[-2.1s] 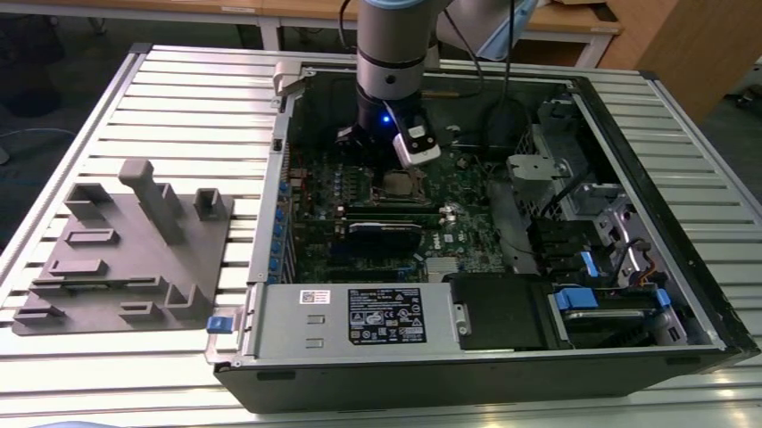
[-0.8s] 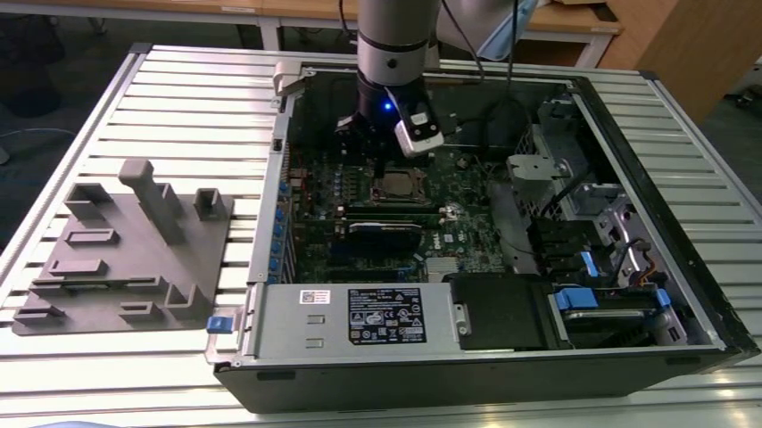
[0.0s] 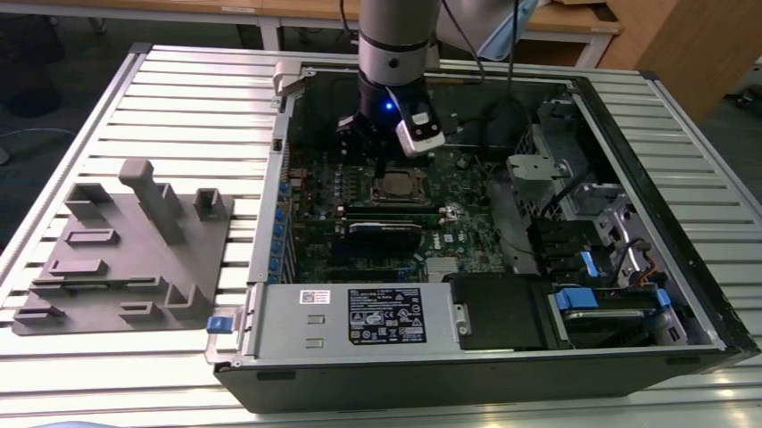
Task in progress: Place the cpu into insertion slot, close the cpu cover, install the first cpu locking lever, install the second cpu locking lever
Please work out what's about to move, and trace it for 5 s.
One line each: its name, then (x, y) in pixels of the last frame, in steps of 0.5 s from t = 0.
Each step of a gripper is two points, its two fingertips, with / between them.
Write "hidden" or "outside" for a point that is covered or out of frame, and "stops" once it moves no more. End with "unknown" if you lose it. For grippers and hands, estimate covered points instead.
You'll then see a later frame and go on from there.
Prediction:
gripper: (381, 173)/(381, 173) (386, 173)/(385, 173) (392, 174)/(392, 174) (399, 174)/(399, 174) stops

